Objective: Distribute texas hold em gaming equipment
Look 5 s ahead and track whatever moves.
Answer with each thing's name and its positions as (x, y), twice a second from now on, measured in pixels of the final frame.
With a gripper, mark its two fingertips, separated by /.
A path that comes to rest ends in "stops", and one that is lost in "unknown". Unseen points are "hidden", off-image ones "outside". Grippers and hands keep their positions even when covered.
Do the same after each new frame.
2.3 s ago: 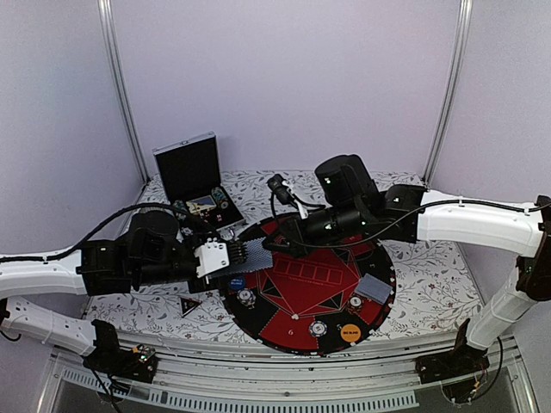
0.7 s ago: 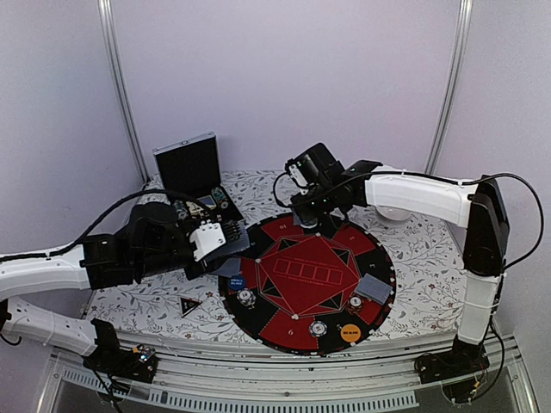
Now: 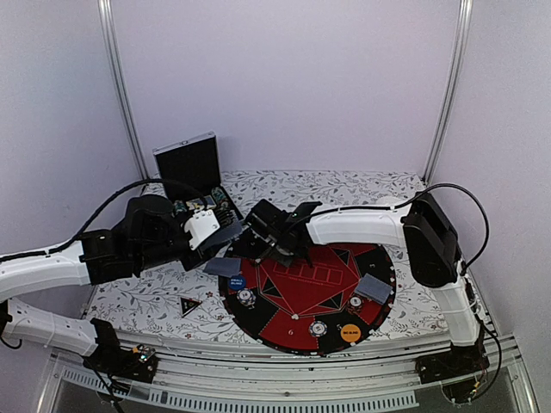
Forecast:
red face card: (279, 256) (274, 274) hidden hidden hidden hidden (276, 262) stops
robot's left gripper: (213, 221)/(224, 243) (212, 219)/(224, 240) (211, 216)/(223, 237) (211, 216)/(223, 237) (211, 216)/(223, 238) (212, 217)/(223, 238) (215, 219)/(226, 240) (222, 227)/(230, 250) stops
robot's right gripper: (287, 245)/(287, 245) (276, 269)/(276, 268) (267, 271)/(268, 270) (265, 272)/(265, 271) (262, 275)/(270, 265) (263, 280)/(283, 258) (276, 251)/(306, 225) (225, 236)/(250, 217) (217, 231)/(244, 219) (234, 233)/(262, 222) (240, 234)/(260, 225)

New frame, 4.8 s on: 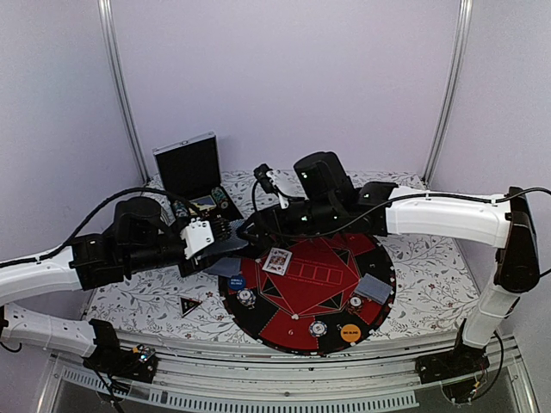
clubs number card: (226, 239) (225, 240) (224, 240) (229, 238) (235, 236) (240, 234) (242, 229) (244, 225) hidden hidden hidden
robot's right gripper: (238, 233)/(263, 223) (241, 233)/(261, 225) (223, 240)/(246, 229) (237, 234)/(260, 224) (235, 237)/(255, 227) (243, 223)/(257, 217) (251, 225)/(252, 224) (256, 215)/(257, 215) (311, 177)/(312, 177) (309, 235)/(310, 235) (294, 276)/(295, 275)

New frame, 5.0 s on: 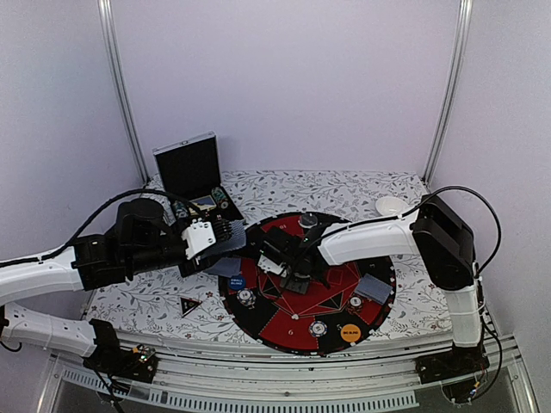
robot's right gripper: (294, 276)/(295, 275) (294, 276)/(294, 275) (290, 274)/(290, 273) (285, 279)/(290, 265) (284, 280)/(296, 249) (240, 221)/(264, 197) (218, 235)/(242, 220) (229, 236)/(256, 223) (235, 236)/(259, 223) (240, 236)/(251, 229) (248, 229)/(249, 229)

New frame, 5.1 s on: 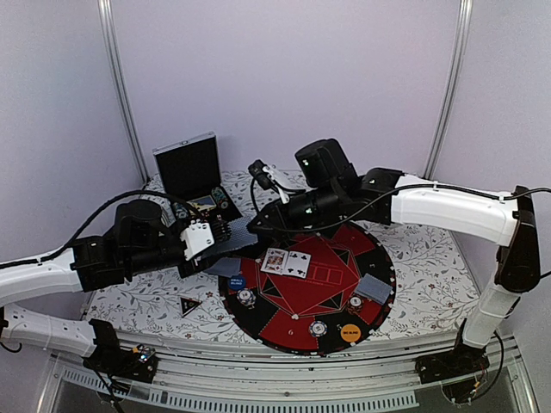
spades number card: (235, 235) (257, 202) (322, 227) (318, 271) hidden hidden hidden hidden hidden hidden hidden
robot's right gripper: (249, 228)/(250, 228) (274, 197)/(274, 197) (335, 212)/(336, 211) (323, 263)/(324, 262) (316, 278)/(316, 278) (319, 277)/(319, 276) (316, 276)/(316, 275) (314, 278)/(315, 276) (311, 283)/(314, 272) (286, 258)/(301, 231) (240, 224)/(260, 209)

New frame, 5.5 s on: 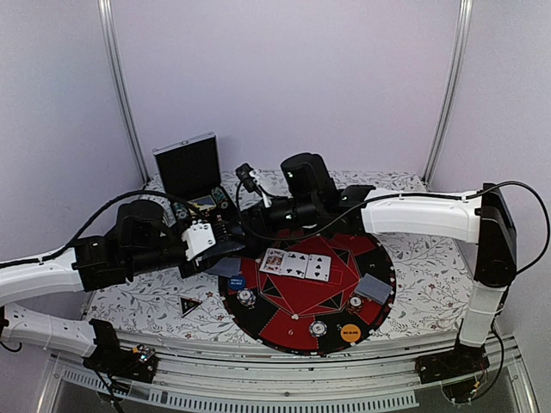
blue-backed playing card: hidden hidden (226, 239) (225, 240) (227, 239) (234, 238) (234, 236) (234, 236) (267, 228) (327, 217) (354, 240)
robot's right gripper: (222, 232)/(241, 220) (230, 231)/(252, 219) (233, 234)/(252, 222) (220, 236)/(239, 224) (233, 234)/(253, 223) (234, 232)/(249, 222) (243, 221)/(252, 216) (245, 229)/(249, 226) (257, 217)/(258, 217) (325, 195)/(325, 195) (362, 237)/(363, 238)

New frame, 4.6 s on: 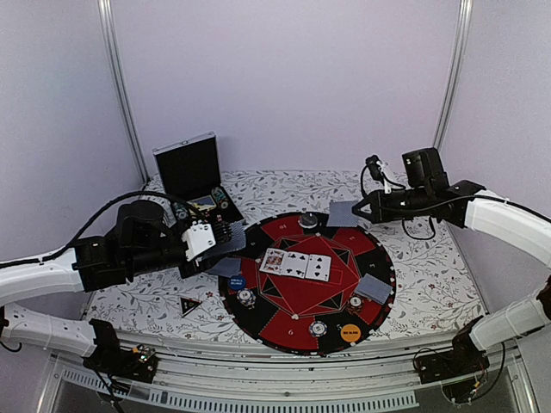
blue-backed playing card: (343, 213) (358, 250) (351, 262) (350, 265) (350, 266) (350, 266) (347, 267) (344, 270) stops
robot's right gripper: (353, 211)/(353, 211) (366, 250)/(366, 251) (359, 266)/(361, 268) (359, 249)/(366, 266) (351, 210)/(371, 216) (346, 260)/(362, 257) (348, 262)/(354, 261) (350, 264)/(350, 264) (357, 261)/(357, 261) (352, 258)/(353, 258) (351, 262)/(352, 263)

